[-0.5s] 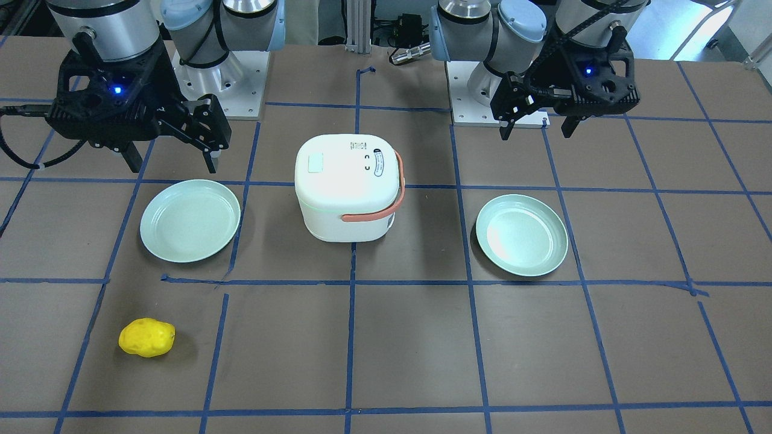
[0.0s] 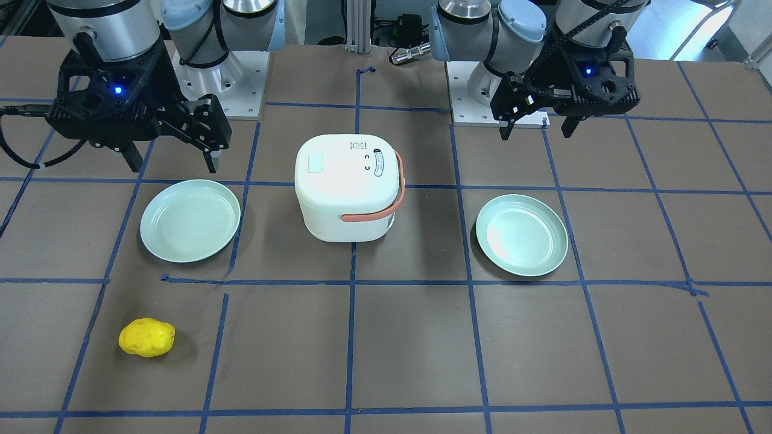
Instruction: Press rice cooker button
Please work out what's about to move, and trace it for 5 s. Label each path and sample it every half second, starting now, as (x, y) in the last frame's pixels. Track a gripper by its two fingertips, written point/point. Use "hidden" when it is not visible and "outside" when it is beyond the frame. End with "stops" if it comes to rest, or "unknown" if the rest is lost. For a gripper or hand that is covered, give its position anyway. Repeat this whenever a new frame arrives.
white rice cooker lid: (346, 169) (346, 169) (346, 169) (346, 169) (346, 169) (346, 169) (346, 169) (346, 169) (357, 160) (374, 147) (389, 136)
robot's right gripper: (211, 169)/(141, 167) (213, 169)/(146, 167) (212, 168)/(162, 167) (238, 155)/(230, 155) (289, 155)/(289, 155) (309, 162)/(309, 162) (311, 164)/(311, 164) (311, 165)/(311, 165) (311, 165)/(310, 165) (309, 164)/(281, 164) (264, 158)/(202, 157)

